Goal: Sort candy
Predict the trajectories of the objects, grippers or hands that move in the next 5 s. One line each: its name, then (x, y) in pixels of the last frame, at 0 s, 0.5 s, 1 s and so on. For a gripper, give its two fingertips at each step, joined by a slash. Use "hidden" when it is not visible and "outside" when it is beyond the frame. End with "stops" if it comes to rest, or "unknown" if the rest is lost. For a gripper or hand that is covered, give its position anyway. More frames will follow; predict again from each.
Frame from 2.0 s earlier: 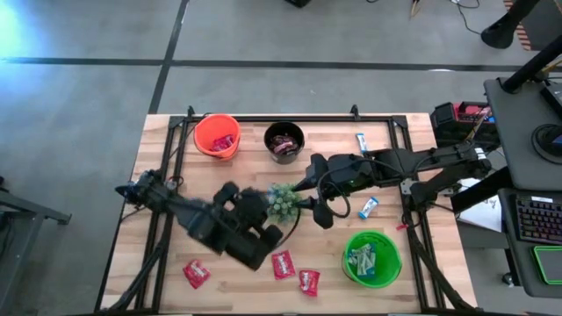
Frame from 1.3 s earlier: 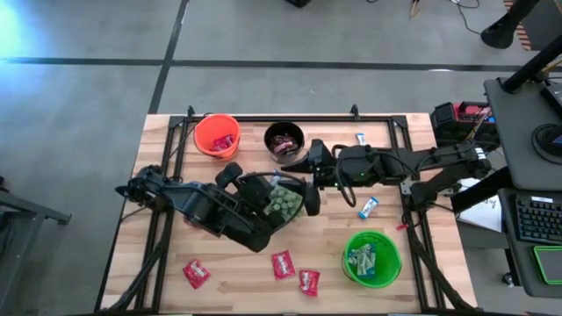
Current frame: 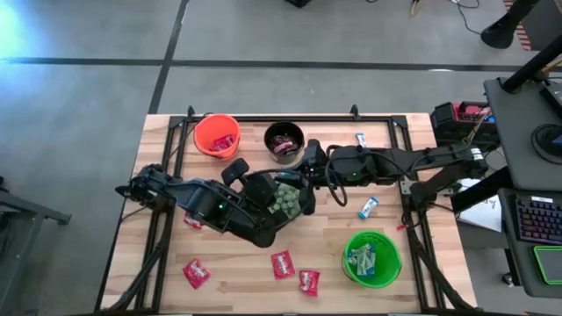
blue and white candy bar: hidden (297, 175) (334, 176) (346, 204) hidden hidden hidden hidden hidden hidden (364, 262)
robot's left gripper: (277, 180)/(277, 181) (268, 175)/(273, 185) (266, 168)/(270, 178) (239, 147)/(243, 158) (211, 158)/(214, 168) (211, 167)/(215, 176) (211, 169)/(215, 178) (211, 174)/(214, 183) (213, 174)/(216, 183) (207, 171)/(211, 180) (206, 169)/(208, 179)
robot's right gripper: (277, 176)/(277, 175) (294, 174)/(294, 174) (330, 179)/(330, 179) (343, 205)/(343, 204) (359, 235)/(359, 234) (368, 261)/(370, 259) (366, 263)/(372, 256) (334, 261)/(338, 250) (317, 244)/(325, 234) (303, 250)/(314, 242) (282, 248)/(293, 247)

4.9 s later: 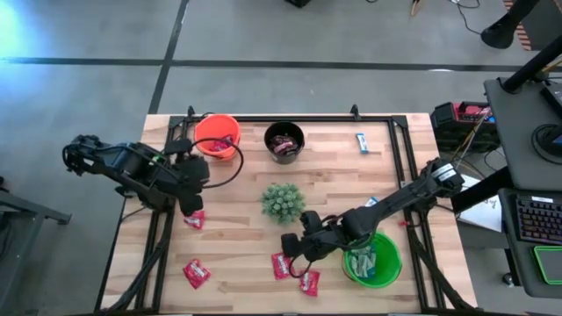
robot's right gripper: (284, 247)/(295, 246) (278, 251)/(289, 248) (275, 258)/(286, 254) (277, 253)/(287, 247) (272, 259)/(284, 250) (278, 262)/(292, 255) (276, 264)/(290, 257) (278, 265)/(292, 258) (282, 264)/(288, 261) (287, 261)/(287, 261) (286, 259)/(288, 258)

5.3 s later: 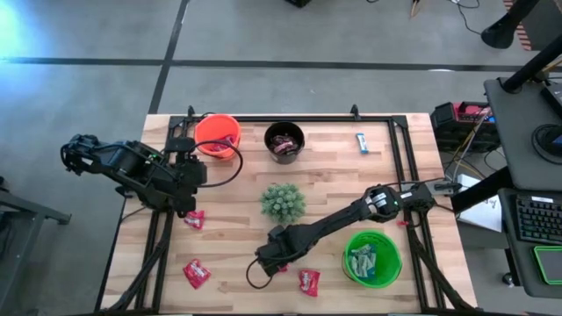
robot's left gripper: (206, 168)/(206, 178) (206, 168)/(206, 178) (201, 165)/(201, 176) (193, 160)/(192, 171) stops
robot's right gripper: (283, 259)/(288, 256) (280, 262)/(289, 257) (269, 258)/(279, 255) (267, 258)/(279, 257) (268, 256)/(282, 255) (273, 257)/(286, 256) (281, 256)/(289, 255) stops

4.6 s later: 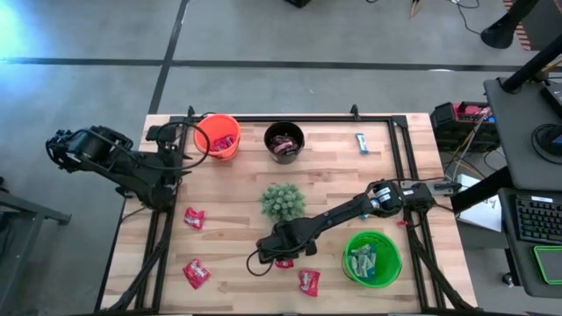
red candy packet: (284, 256) (286, 258) hidden hidden hidden (251, 154) (240, 130) (231, 118) (224, 110) stops
robot's left gripper: (192, 160)/(192, 170) (192, 160)/(192, 170) (192, 160)/(192, 170) (188, 146)/(190, 157) (184, 134)/(188, 144) (168, 116)/(175, 125) (165, 115)/(172, 123) (149, 103)/(160, 110) (148, 104)/(158, 107) (151, 108)/(158, 110) (144, 101)/(150, 103)
robot's right gripper: (285, 257)/(286, 257) (284, 258)/(284, 258) (283, 254)/(283, 254) (283, 238)/(283, 238) (274, 195)/(274, 194) (257, 165)/(257, 164) (240, 132)/(240, 132) (227, 112)/(227, 112) stops

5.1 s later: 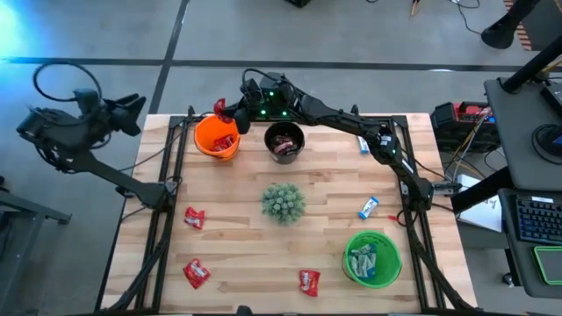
robot's left gripper: (142, 96)/(149, 99) (134, 76)/(141, 80) (116, 60)/(126, 63) (113, 62)/(122, 64) (153, 91)/(158, 96) (186, 115)/(192, 122) (173, 105)/(181, 109) (181, 104)/(189, 106) (197, 104)/(203, 107) (199, 99)/(208, 104) (209, 99)/(217, 103)

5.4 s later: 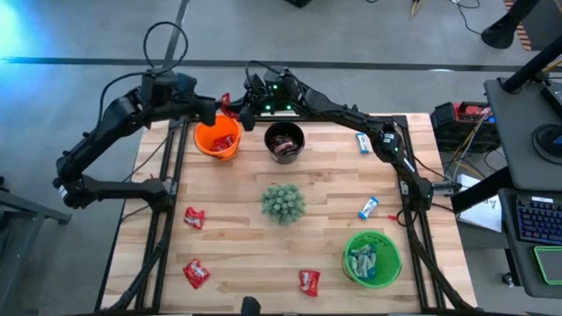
red candy packet: (229, 106) (230, 108) (231, 109) (230, 110) (229, 110) (228, 111) (217, 118) (210, 119) (213, 124) (220, 134) (224, 140)
robot's left gripper: (216, 100)/(222, 103) (224, 97)/(231, 101) (224, 98)/(226, 99) (218, 99)/(223, 103) (221, 103)/(226, 107) (223, 105)/(224, 106) (211, 114)/(211, 114) (205, 115)/(205, 115) (206, 113)/(209, 119) (202, 120)/(205, 127) (196, 130)/(198, 137)
robot's right gripper: (228, 107)/(228, 106) (230, 109)/(230, 109) (230, 110)/(230, 110) (229, 110)/(229, 109) (228, 108)/(228, 108) (227, 108)/(228, 108) (227, 113)/(228, 112) (246, 114)/(248, 110) (271, 106)/(274, 102) (306, 134)/(309, 129) (305, 146)/(309, 141)

